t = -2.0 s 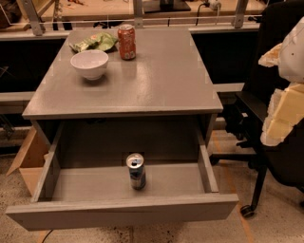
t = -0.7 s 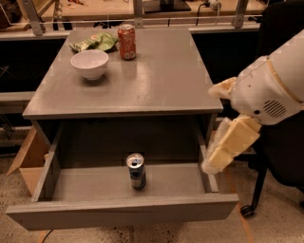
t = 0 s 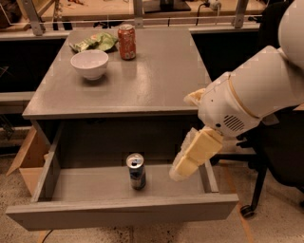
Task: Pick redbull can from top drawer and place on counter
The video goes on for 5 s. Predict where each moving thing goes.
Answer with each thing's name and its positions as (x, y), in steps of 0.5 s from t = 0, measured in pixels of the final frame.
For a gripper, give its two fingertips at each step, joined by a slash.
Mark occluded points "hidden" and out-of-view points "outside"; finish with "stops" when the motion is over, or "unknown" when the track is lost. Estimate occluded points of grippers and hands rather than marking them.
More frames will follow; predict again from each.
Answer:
blue and silver Red Bull can: (136, 172) (136, 172) (136, 172) (136, 172) (136, 172) (136, 172) (136, 172) (137, 171) (138, 170) (151, 168) (165, 166)
robot gripper with yellow fingers: (174, 177)/(186, 100) (169, 183)/(185, 113) (160, 190)/(180, 128) (149, 194)/(171, 137) (140, 195)/(162, 142) (131, 191)/(156, 141) (124, 187)/(149, 140) (121, 179)/(138, 148) (122, 171)/(128, 158) (135, 166)/(141, 154) (148, 161)/(154, 149)

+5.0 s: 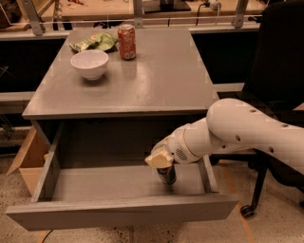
blue and silver Red Bull can: (165, 166) (168, 148) (171, 129) (173, 112) (173, 98) (173, 80) (171, 67) (171, 65) (174, 67) (177, 72) (179, 75)
robot gripper with yellow fingers: (148, 161)/(154, 149) (151, 142)/(158, 130) (155, 124)/(161, 110) (157, 106)/(164, 92) (155, 90)/(162, 77) (153, 69)/(161, 57) (151, 54)/(159, 44) (153, 50)/(161, 42) (159, 52)/(165, 44) (162, 56)/(169, 48) (165, 60)/(171, 52)

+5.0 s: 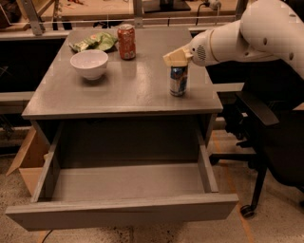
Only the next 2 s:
robot gripper with yellow fingers: (165, 60)/(171, 52) (164, 60)/(171, 52) (162, 60)/(170, 52) (157, 64)/(178, 47) (152, 69)/(186, 42)

